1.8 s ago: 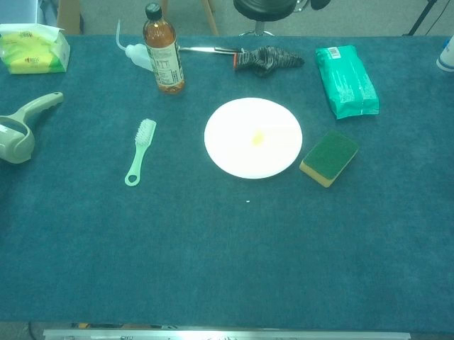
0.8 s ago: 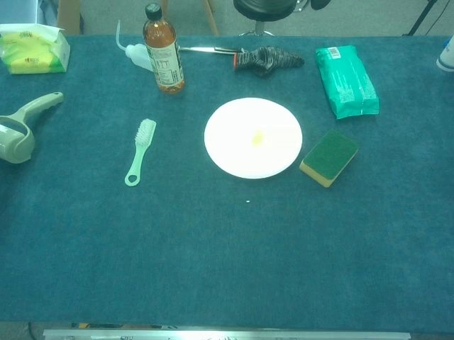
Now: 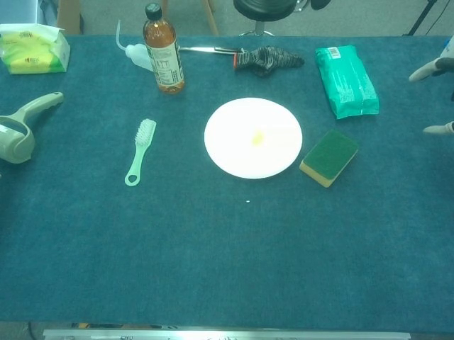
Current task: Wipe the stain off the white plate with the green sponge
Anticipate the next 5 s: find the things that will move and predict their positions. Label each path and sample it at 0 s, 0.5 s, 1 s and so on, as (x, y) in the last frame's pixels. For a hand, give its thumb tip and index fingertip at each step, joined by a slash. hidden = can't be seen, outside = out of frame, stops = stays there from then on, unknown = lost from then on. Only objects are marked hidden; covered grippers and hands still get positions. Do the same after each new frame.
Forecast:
left robot hand: outside (13, 176)/(7, 103) (13, 181)/(6, 109) (15, 186)/(9, 117) (17, 189)/(10, 121) (21, 191)/(15, 124) (24, 192)/(17, 126) (23, 194)/(17, 129) stops
right robot hand: (424, 130)/(410, 79) (397, 151)/(369, 105) (388, 156)/(355, 117) (365, 149)/(332, 112) (352, 154)/(319, 119) (352, 156)/(318, 119) (357, 162)/(321, 125) (355, 163)/(321, 128) (349, 163)/(316, 128) (348, 164)/(319, 133) (352, 156)/(328, 126)

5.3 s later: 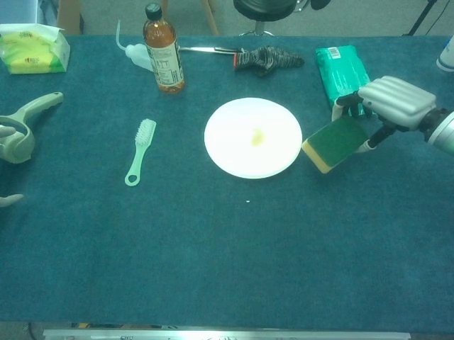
green and yellow sponge: (335, 144) (337, 115) (316, 105) (301, 108) (290, 115) (285, 119) (279, 119) (270, 122) (279, 119) (276, 114) (271, 116)
left robot hand: (22, 196)/(14, 130) (20, 191)/(11, 124) (16, 192)/(5, 124) (13, 191)/(1, 123) (12, 192)/(0, 124) (11, 194)/(0, 126) (12, 197)/(0, 127) (13, 201)/(0, 130) stops
right robot hand: (356, 150)/(334, 120) (354, 127)/(340, 92) (334, 117)/(322, 83) (321, 117)/(305, 86) (311, 120)/(294, 92) (306, 122)/(288, 95) (301, 123)/(283, 96) (291, 124)/(271, 99) (301, 121)/(279, 96) (297, 116)/(277, 90) (292, 118)/(272, 93)

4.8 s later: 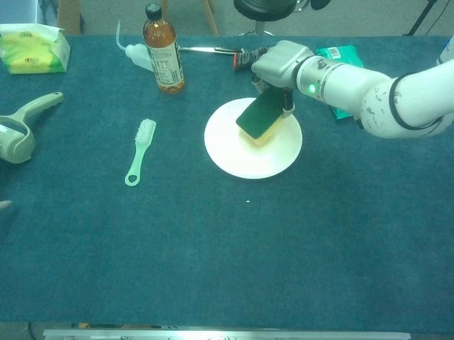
green and yellow sponge: (261, 115) (286, 118) (278, 108) (262, 121) (284, 112) (300, 98) (311, 89) (338, 113) (355, 147) (362, 167) (362, 175)
left robot hand: (11, 203)/(0, 132) (13, 203)/(0, 132) (16, 204)/(0, 133) (12, 208)/(0, 136) (15, 206)/(0, 135) (16, 203)/(0, 133) (16, 199)/(0, 131) (20, 197)/(6, 132) (25, 196)/(12, 131) stops
right robot hand: (282, 117)/(262, 92) (307, 119)/(287, 94) (300, 111)/(279, 86) (283, 121)/(262, 98) (305, 114)/(284, 89) (321, 101)/(301, 74) (334, 94)/(314, 61) (363, 120)/(344, 84) (378, 154)/(360, 119) (385, 174)/(367, 140) (390, 182)/(356, 126)

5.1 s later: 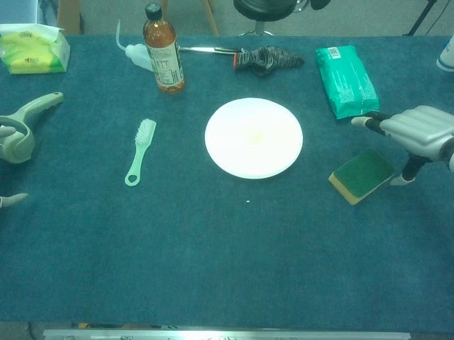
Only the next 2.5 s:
left robot hand: (27, 195)/(15, 130) (27, 180)/(15, 111) (33, 154)/(14, 78) (28, 154)/(4, 74) stops
right robot hand: (392, 183)/(353, 122) (404, 146)/(376, 72) outside outside outside outside

